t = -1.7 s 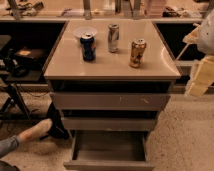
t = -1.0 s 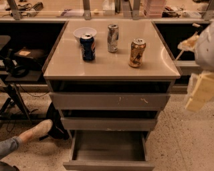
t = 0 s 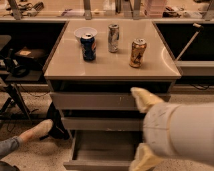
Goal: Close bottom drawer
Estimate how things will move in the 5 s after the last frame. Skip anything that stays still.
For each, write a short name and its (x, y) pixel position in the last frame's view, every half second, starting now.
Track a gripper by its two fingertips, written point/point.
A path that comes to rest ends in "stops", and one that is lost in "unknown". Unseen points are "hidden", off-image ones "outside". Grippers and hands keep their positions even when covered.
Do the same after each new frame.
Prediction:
robot gripper: (132, 89)/(130, 170) (107, 126)/(108, 170) (98, 142)/(99, 170) (106, 147)/(107, 170) (132, 149)/(131, 170) (150, 149)/(148, 170) (156, 151)/(153, 170) (158, 156)/(155, 170) outside outside outside

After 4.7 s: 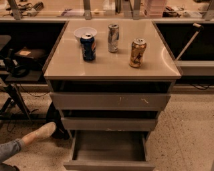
gray drawer: (109, 151) (109, 151) (109, 151) (109, 151) (109, 151) (109, 151) (109, 149) (109, 146) (110, 143) (110, 137) (109, 133)
robot gripper: outside outside outside outside outside (131, 166)/(130, 170) (132, 164)/(131, 170) (133, 161)/(132, 170) (131, 158)/(130, 170) (126, 151)/(126, 170) (121, 148)/(123, 170)

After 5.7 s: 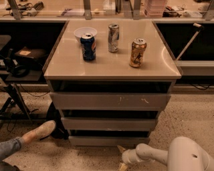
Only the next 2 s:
robot gripper: (118, 146)/(119, 170) (113, 145)/(115, 170) (108, 144)/(111, 170) (106, 144)/(109, 170) (108, 144)/(111, 170)

